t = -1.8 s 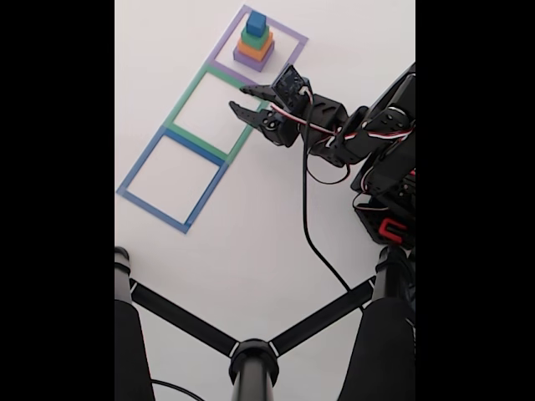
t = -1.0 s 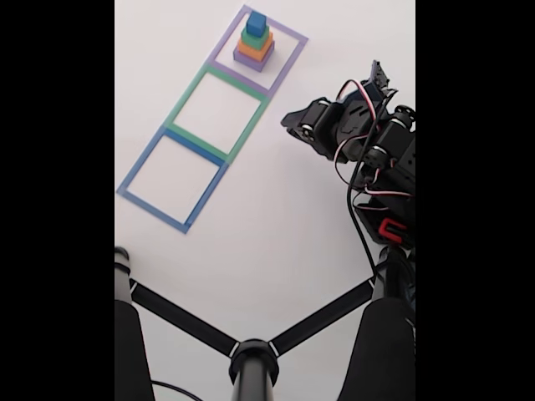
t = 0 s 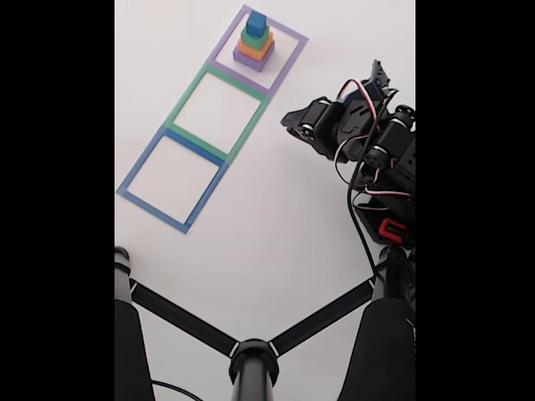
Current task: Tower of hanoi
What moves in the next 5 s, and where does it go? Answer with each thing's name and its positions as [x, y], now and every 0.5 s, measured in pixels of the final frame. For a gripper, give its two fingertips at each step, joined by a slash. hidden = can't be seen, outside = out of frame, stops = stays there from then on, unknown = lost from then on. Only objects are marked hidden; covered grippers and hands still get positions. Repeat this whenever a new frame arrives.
black robot gripper: [282, 123]/[288, 129] [282, 123]/[288, 129] [282, 123]/[288, 129] [282, 123]/[288, 129] [282, 123]/[288, 129] [282, 123]/[288, 129] [279, 115]/[285, 120] [269, 73]/[277, 75] [280, 28]/[291, 18] [307, 29]/[318, 22] [269, 48]/[312, 23]

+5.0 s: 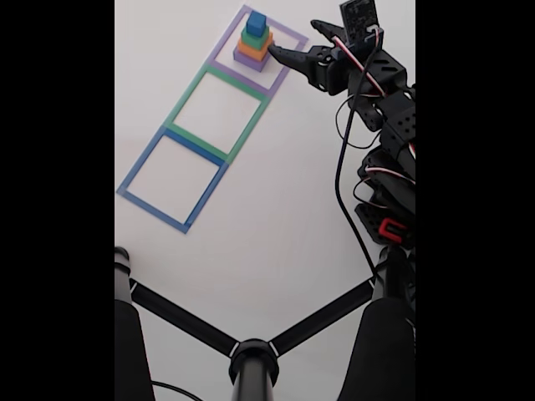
small blue cube: [256, 23] [256, 23] [256, 23] [256, 23] [256, 23] [256, 23] [255, 24] [254, 26] [254, 26] [253, 20] [256, 4]
black robot gripper: [269, 48]/[312, 23] [257, 49]/[298, 22] [245, 44]/[284, 16] [236, 32]/[274, 5] [230, 33]/[267, 7] [231, 37]/[265, 14] [232, 37]/[263, 16] [235, 33]/[262, 15] [240, 30]/[262, 17] [243, 24]/[262, 13] [245, 11]/[267, 0]

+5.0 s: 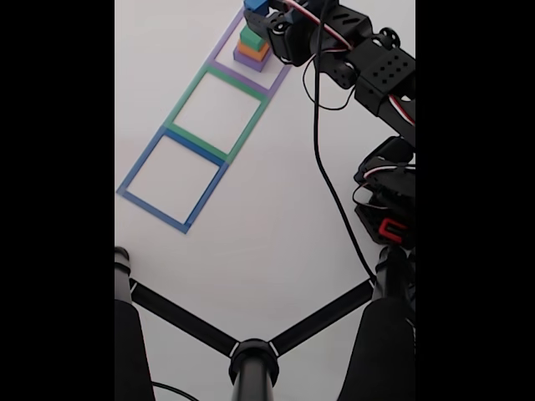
small blue cube: [256, 4] [279, 26] [278, 55] [248, 80] [237, 82] [234, 92] [232, 100] [229, 107] [227, 111] stops
black robot gripper: [245, 11]/[267, 0] [266, 35]/[289, 17] [265, 66]/[286, 45] [239, 88]/[256, 71] [228, 90]/[245, 73] [226, 101]/[241, 84] [219, 113]/[236, 89] [213, 124]/[231, 95] [222, 113]/[240, 84] [254, 67]/[270, 47] [272, 41]/[296, 23]

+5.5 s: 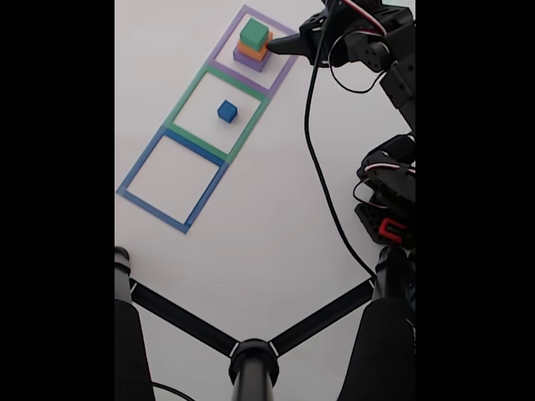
green cube: [254, 34] [254, 34] [254, 34] [254, 34] [253, 35] [252, 34] [249, 28] [247, 21] [245, 34] [250, 77] [213, 125]
black robot gripper: [267, 47]/[314, 17] [247, 38]/[291, 9] [238, 49]/[280, 18] [230, 58]/[270, 26] [228, 54]/[264, 25] [234, 42]/[262, 22] [234, 38]/[259, 17] [234, 33]/[257, 13] [233, 47]/[256, 21] [239, 92]/[259, 58] [205, 139]/[217, 109]

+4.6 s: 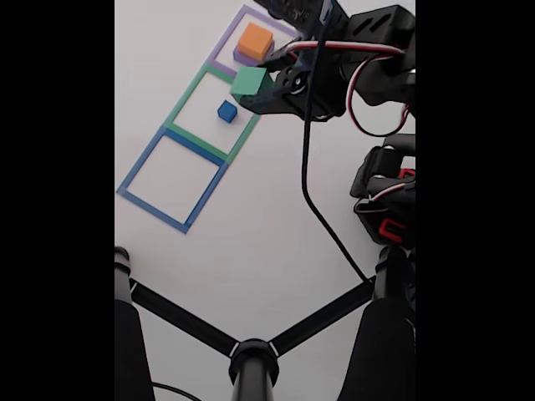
green cube: [252, 85] [203, 134] [179, 159] [183, 169] [180, 171] [184, 172] stops
black robot gripper: [240, 101]/[259, 66] [196, 148]/[206, 119] [173, 173]/[179, 146] [178, 182]/[184, 155] [174, 184]/[180, 158] [178, 186]/[184, 158] [181, 159]/[187, 134] [183, 132]/[191, 111] [199, 123]/[212, 95] [217, 118]/[238, 81] [235, 113]/[264, 68]

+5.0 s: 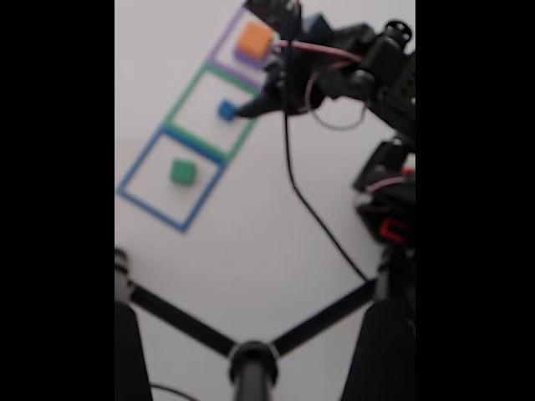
small blue cube: [227, 111] [227, 111] [227, 111] [227, 111] [227, 111] [227, 111] [222, 100] [209, 74] [228, 78] [227, 114] [197, 149]
black robot gripper: [235, 113]/[264, 68] [228, 119]/[256, 76] [221, 125]/[247, 84] [216, 127]/[239, 91] [214, 124]/[231, 97] [215, 119]/[228, 99] [212, 107]/[223, 89] [199, 84]/[211, 63] [217, 92]/[230, 63] [215, 128]/[223, 100] [188, 160]/[194, 138]

